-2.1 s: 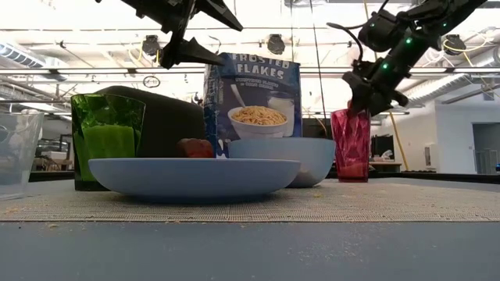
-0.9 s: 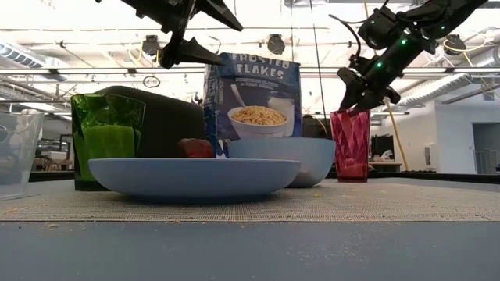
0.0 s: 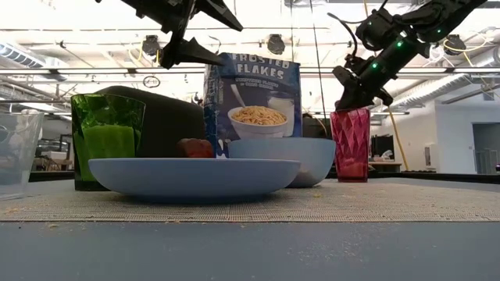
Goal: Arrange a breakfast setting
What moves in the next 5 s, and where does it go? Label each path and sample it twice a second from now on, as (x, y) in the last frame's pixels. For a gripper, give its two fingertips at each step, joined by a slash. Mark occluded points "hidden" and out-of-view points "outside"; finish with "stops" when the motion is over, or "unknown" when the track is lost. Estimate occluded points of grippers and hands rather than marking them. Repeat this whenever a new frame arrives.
metal spoon with orange handle: (347, 140) (345, 140) (344, 130) (346, 109) (350, 86) (350, 73) (341, 61) (326, 51) (324, 56) (323, 61) (321, 64)
left gripper: (225, 63)/(243, 30) (225, 63)/(243, 30) (225, 63)/(243, 30) (225, 63)/(243, 30) (225, 63)/(243, 30) (230, 46)/(242, 12) (227, 16)/(238, 0) (246, 0)/(262, 0) (283, 21)/(308, 18) (314, 41)/(345, 36) (320, 57)/(343, 54)
right gripper: (335, 110)/(339, 112) (336, 110)/(340, 111) (339, 98)/(342, 100) (345, 77)/(347, 79) (353, 57)/(356, 59) (356, 43)/(358, 45) (350, 30)/(352, 33) (341, 21)/(343, 25) (345, 28)/(347, 32) (348, 34)/(350, 39) (346, 36)/(347, 41)

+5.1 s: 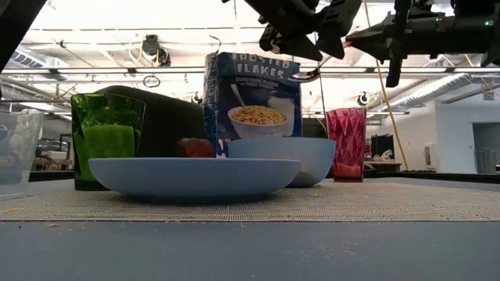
metal spoon with orange handle: (321, 64) (322, 64) (321, 64) (322, 62) (328, 58) (341, 49) (363, 31) (365, 7) (356, 20) (348, 41) (344, 52)
left gripper: (321, 60)/(343, 58) (329, 65)/(336, 62) (330, 66)/(334, 62) (329, 65)/(333, 62) (332, 63)/(336, 60) (346, 56)/(351, 53) (385, 25)/(390, 19) outside outside (349, 50)/(353, 46) (340, 64)/(344, 59)
right gripper: (345, 37)/(347, 41) (345, 37)/(347, 41) (345, 37)/(347, 41) (347, 33)/(347, 40) (357, 17)/(352, 36) (382, 3)/(364, 16) (393, 0)/(368, 12) (395, 0)/(368, 12) (397, 0)/(368, 18) (395, 5)/(368, 31) (375, 28)/(366, 67)

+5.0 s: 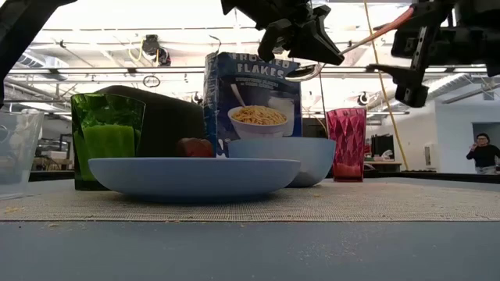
left gripper: (340, 64)/(344, 59) (338, 66)/(343, 60) (337, 68)/(342, 62) (335, 70)/(341, 64) (337, 68)/(342, 61) (338, 66)/(343, 59) (338, 66)/(343, 59) (337, 61)/(341, 55) (331, 48)/(336, 43) stops
right gripper: (375, 28)/(366, 67) (375, 27)/(368, 63) (376, 26)/(370, 59) (376, 25)/(372, 55) (375, 41)/(373, 58) (375, 50)/(374, 59) (374, 51)/(372, 60) (369, 48)/(368, 57) (364, 40)/(362, 48) (363, 40)/(362, 48) (364, 46)/(363, 52)

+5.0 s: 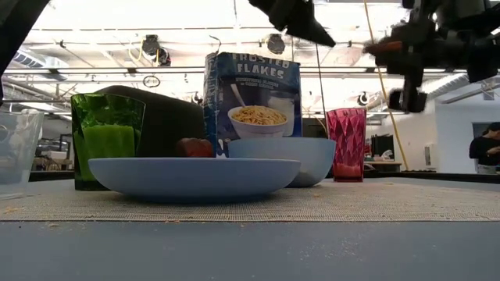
metal spoon with orange handle: (345, 46) (342, 75) (355, 108) (363, 134) (362, 142) (360, 148) (356, 153) (353, 155) (353, 154) (352, 155) (350, 172)
left gripper: (332, 47)/(335, 43) (330, 43)/(337, 37) (307, 47)/(312, 42) (298, 48)/(302, 44) stops
right gripper: (364, 46)/(363, 52) (365, 73)/(365, 81) (376, 108)/(377, 116) (382, 137)/(384, 144) (379, 147)/(382, 153) (374, 155)/(378, 161) (368, 161)/(372, 167) (363, 162)/(369, 168) (362, 162)/(367, 168) stops

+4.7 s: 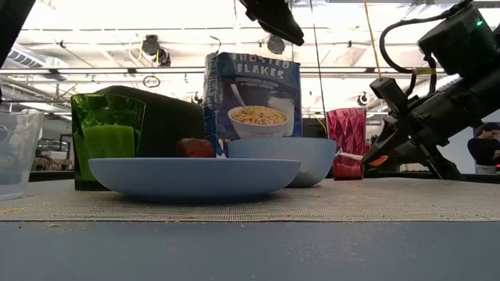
metal spoon with orange handle: (352, 155) (349, 183) stops
left gripper: (300, 45)/(304, 41) (300, 45)/(304, 41) (290, 21)/(293, 17) outside outside (129, 0)/(109, 0) (121, 14)/(99, 0) (117, 30)/(94, 8) (120, 41)/(98, 21) (122, 49)/(101, 32) (122, 48)/(102, 33)
right gripper: (360, 162)/(366, 169) (358, 161)/(366, 171) (363, 162)/(366, 170) (367, 129)/(368, 135) (370, 87)/(371, 93) (375, 54)/(375, 59) (381, 34)/(381, 38) (389, 23)/(388, 28) (399, 16)/(398, 19) (405, 23)/(404, 26) (399, 49)/(399, 53)

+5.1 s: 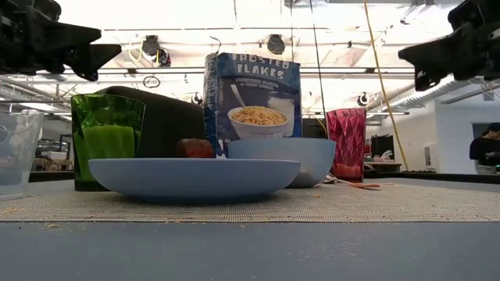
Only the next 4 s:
left gripper: (122, 48)/(102, 33) (120, 36)/(100, 18) stops

